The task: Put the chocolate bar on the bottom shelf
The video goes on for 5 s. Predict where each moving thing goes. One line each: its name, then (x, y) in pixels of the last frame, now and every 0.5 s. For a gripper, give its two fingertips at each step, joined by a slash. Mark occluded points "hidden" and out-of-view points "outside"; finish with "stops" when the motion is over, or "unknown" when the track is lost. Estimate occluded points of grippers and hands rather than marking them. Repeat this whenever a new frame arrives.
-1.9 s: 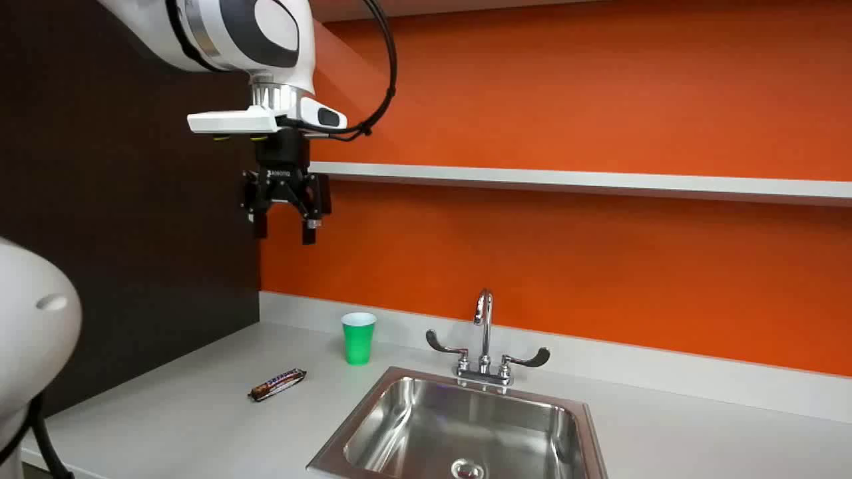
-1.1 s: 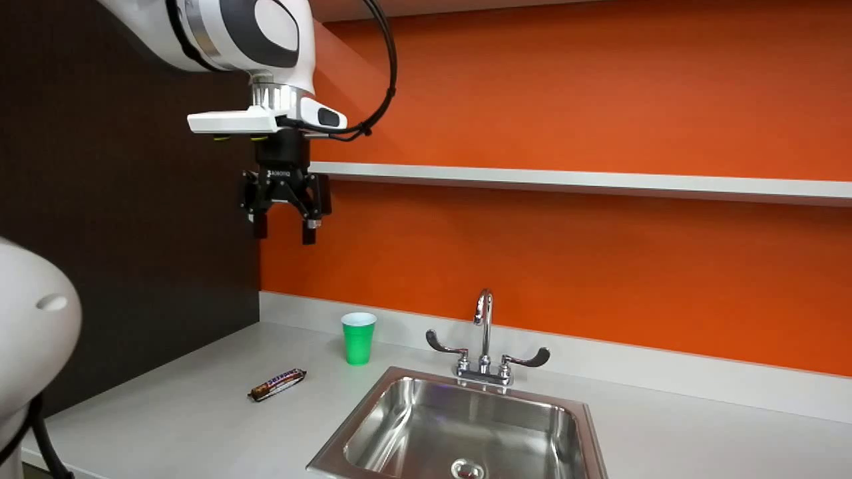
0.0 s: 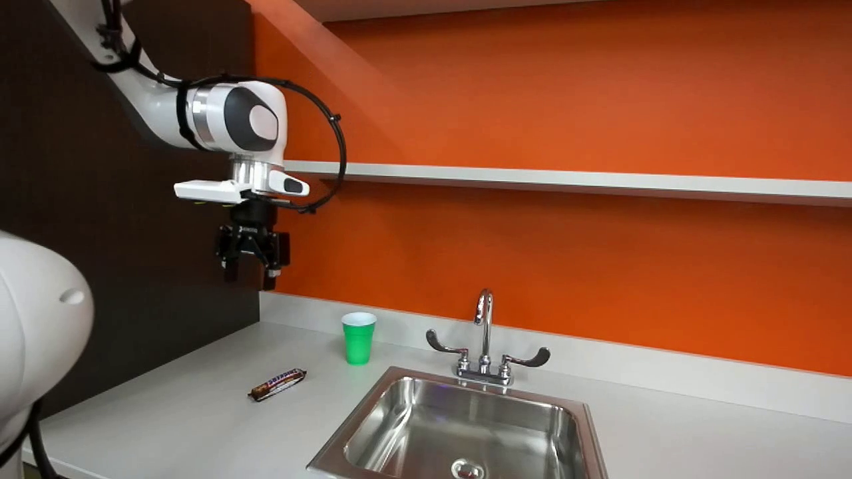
gripper: (271, 289)/(233, 283) (266, 316)/(235, 307) (270, 339)/(241, 330) (283, 353)/(257, 344) (292, 370)/(267, 360) (289, 380)/(265, 370) (287, 385)/(262, 375) (288, 388)/(264, 378) (288, 390)/(268, 381) (280, 392)/(273, 389) (279, 391)/(275, 389)

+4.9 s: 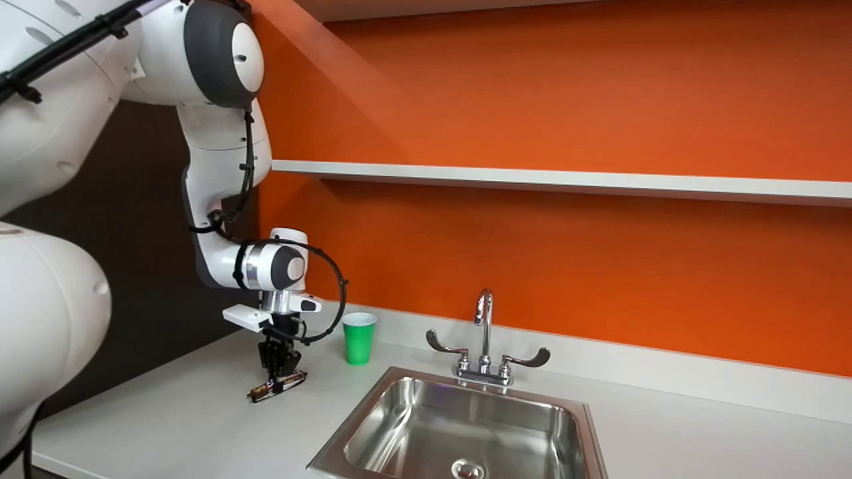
brown chocolate bar: (277, 386) (281, 374) (284, 361) (274, 325) (266, 258) (276, 213) (286, 168) (300, 143) (319, 143) (329, 149) (333, 154)
gripper: (278, 391)/(274, 389) (287, 383)/(283, 381) (285, 369)/(280, 367) (276, 333)/(271, 331) (268, 257)/(263, 256) (273, 186)/(267, 186) (289, 153)/(282, 154) (306, 144)/(299, 145) (323, 146)/(317, 147) (334, 152)/(329, 152) (339, 155)/(331, 156)

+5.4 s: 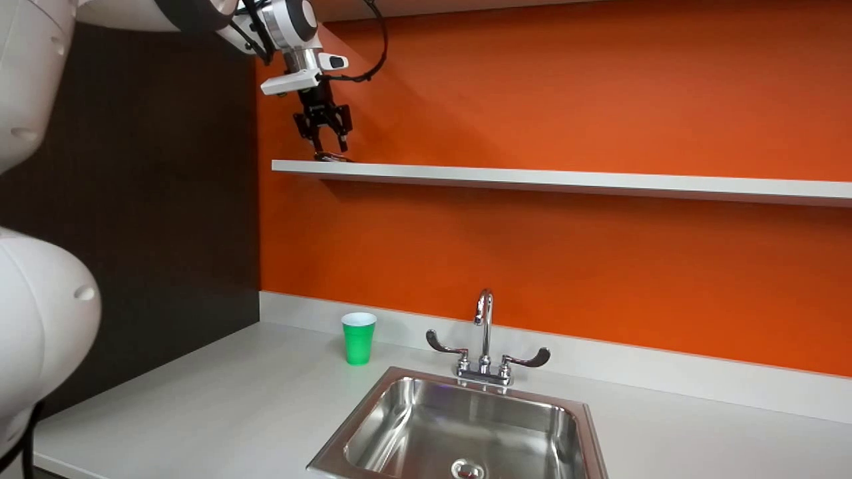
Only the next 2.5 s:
gripper: (346, 150)/(323, 153) (342, 138)/(310, 141) (320, 142)/(286, 145) (302, 173)/(263, 178) (290, 220)/(249, 222) (286, 247)/(242, 245)

